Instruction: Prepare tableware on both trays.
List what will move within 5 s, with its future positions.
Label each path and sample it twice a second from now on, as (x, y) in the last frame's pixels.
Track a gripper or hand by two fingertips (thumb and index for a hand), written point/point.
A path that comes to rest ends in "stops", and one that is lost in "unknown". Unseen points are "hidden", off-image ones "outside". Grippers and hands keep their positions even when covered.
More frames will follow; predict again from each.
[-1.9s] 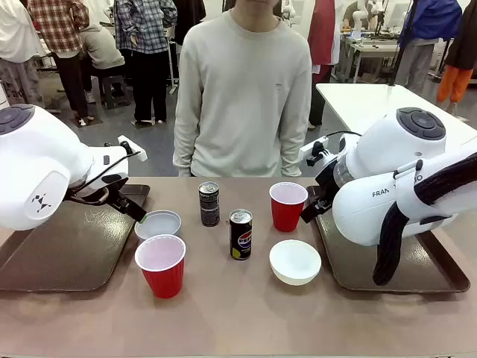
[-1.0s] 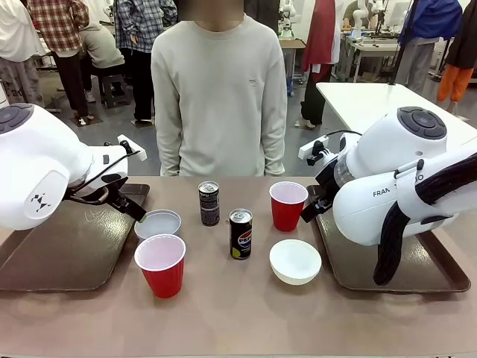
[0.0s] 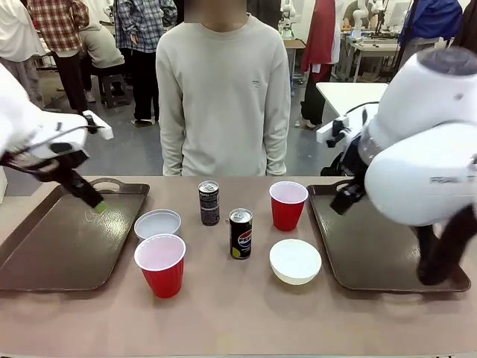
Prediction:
hand on the left: outside outside outside outside outside outside outside outside (177, 180)/(171, 188) (177, 190)/(153, 208) (179, 213)/(138, 234)
robot's left gripper: (106, 208)/(82, 191) (56, 225)/(41, 199) (64, 210)/(58, 199) (19, 179)/(27, 189) outside outside stops
robot's right gripper: (361, 190)/(334, 211) (407, 219)/(377, 246) (398, 203)/(374, 214) (464, 216)/(452, 205) outside outside outside outside outside outside (402, 204)/(364, 206)

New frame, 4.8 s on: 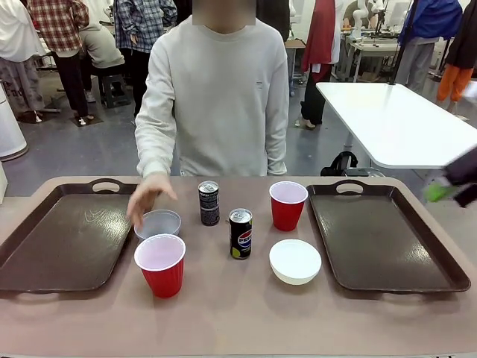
red plastic cup: (161, 265) (163, 267) (180, 208) (201, 135) (184, 116) (111, 179) (81, 204) stops
white bowl: (295, 262) (295, 262) (295, 262) (295, 262) (294, 262) (293, 262) (298, 260) (308, 256) (348, 218) (391, 224) (385, 227)
hand on the left: (176, 198)/(139, 224) (183, 236)/(136, 249) (187, 197)/(168, 206) (190, 139)/(209, 146) (173, 124)/(196, 127) (123, 174)/(103, 169) outside outside outside outside outside
hand on the right: outside outside outside outside outside outside outside outside outside (241, 172)/(245, 175) (236, 181)/(248, 191)
robot's right gripper: (453, 203)/(423, 197) (354, 230)/(313, 237) (351, 236)/(311, 244) (339, 252)/(298, 248) (337, 259)/(300, 256) (314, 263)/(306, 262) (311, 261)/(308, 261) (334, 251)/(332, 251) (378, 215)/(376, 215) (415, 219)/(414, 219) (409, 228)/(408, 228)

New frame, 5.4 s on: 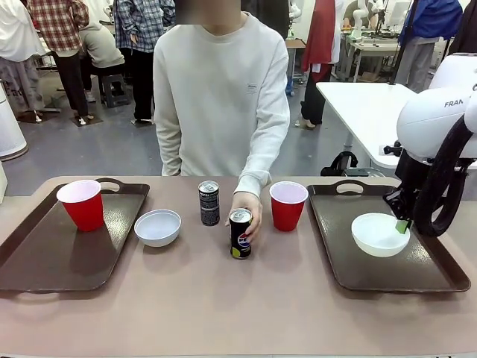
white bowl: (380, 234) (373, 237) (382, 254) (409, 265) (386, 256) (365, 249) (359, 250) stops
black Pepsi can: (241, 234) (288, 157) (360, 197) (360, 204) stops
hand on the left: outside outside outside outside outside outside outside outside outside (200, 164)/(195, 174) (218, 188)/(205, 202)
hand on the right: (227, 224)/(248, 232) (283, 136)/(297, 151) (347, 191)/(373, 197) (343, 196)/(382, 198) outside outside outside outside outside outside outside
robot's right gripper: (403, 231)/(402, 231) (394, 235)/(393, 235) (402, 248)/(401, 248) (434, 258)/(432, 258) (412, 254)/(410, 254) (389, 247)/(379, 247) (390, 242)/(369, 241) (407, 242)/(373, 239) (470, 202)/(452, 172) outside outside

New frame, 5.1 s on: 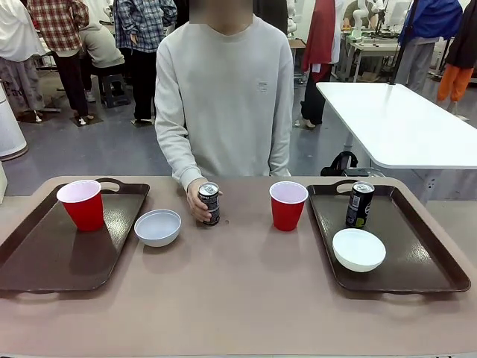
black Pepsi can: (209, 204) (222, 117) (222, 84) (198, 124) (130, 172) (112, 186) stops
hand on the left: (222, 193)/(206, 208) (212, 109)/(237, 118) (211, 82)/(237, 87) (198, 117)/(205, 129) (142, 163)/(122, 172) (125, 178)/(99, 180) outside outside outside outside outside
robot's left gripper: outside outside (30, 164)/(17, 170) (94, 191)/(71, 177) (60, 187)/(38, 169) outside outside outside (65, 212)/(32, 187) (117, 251)/(80, 235) (125, 252)/(88, 237)

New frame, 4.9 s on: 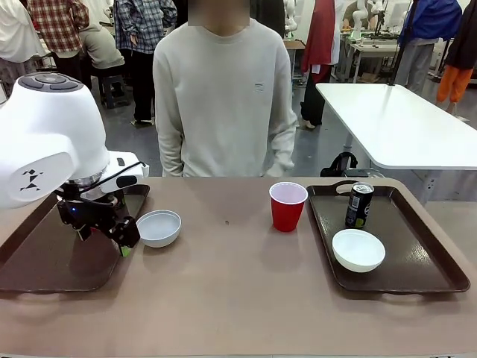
red plastic cup: (288, 205) (288, 205) (288, 205) (286, 203) (221, 89) (240, 103) (332, 169) (344, 185) (347, 188) stops
light grey bowl: (158, 228) (158, 228) (158, 228) (158, 228) (158, 228) (158, 228) (158, 228) (158, 228) (155, 228) (152, 228) (144, 229)
hand on the right: (262, 179)/(268, 186) (265, 192)/(287, 196) (269, 204)/(306, 207) (267, 198)/(303, 207) (242, 92)/(208, 110) (254, 103)/(232, 119) (312, 166)/(350, 169) (322, 185)/(355, 181) outside outside outside
robot's left gripper: (126, 252)/(89, 237) (141, 246)/(104, 237) (180, 233)/(144, 233) (196, 229)/(162, 229) (195, 228)/(161, 226) (196, 225)/(162, 224) (183, 228)/(174, 228) (178, 230)/(176, 230) (176, 228)/(175, 228) stops

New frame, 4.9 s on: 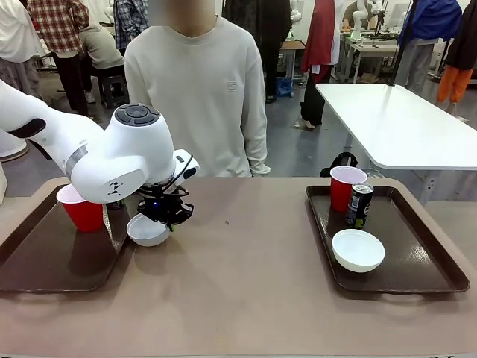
light grey bowl: (150, 228) (120, 232) (90, 237) (60, 241) (53, 239) (62, 252) (70, 254) (69, 259) stops
robot's left gripper: (173, 228)/(171, 228) (169, 227)/(168, 227) (140, 236)/(138, 236) (96, 234)/(94, 234) (86, 233)/(84, 233) (92, 244)/(90, 244) (108, 244)/(89, 245) (113, 241)/(86, 242) (115, 236)/(73, 237) (113, 235)/(73, 236) (123, 209)/(87, 216)

